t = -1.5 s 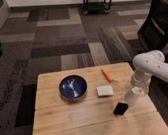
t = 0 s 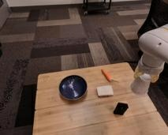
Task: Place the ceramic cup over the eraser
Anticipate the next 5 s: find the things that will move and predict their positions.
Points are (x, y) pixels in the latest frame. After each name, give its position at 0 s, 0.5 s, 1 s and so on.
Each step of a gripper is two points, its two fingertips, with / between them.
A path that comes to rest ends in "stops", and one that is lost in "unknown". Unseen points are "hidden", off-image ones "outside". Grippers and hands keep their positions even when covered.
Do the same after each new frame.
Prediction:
white ceramic cup: (141, 85) (133, 89) (124, 93) (122, 97) (125, 101) (125, 104) (124, 107) (121, 110) (121, 111) (120, 112) (120, 112)
robot's right gripper: (145, 78)/(147, 78) (137, 77)/(140, 78) (126, 82)/(128, 82) (128, 89)/(130, 89) (129, 93)/(131, 93) (130, 95)/(132, 95) (128, 99)/(130, 99) (125, 102)/(127, 102) (125, 105)/(128, 105) (125, 106)/(129, 106) (125, 106)/(129, 106)

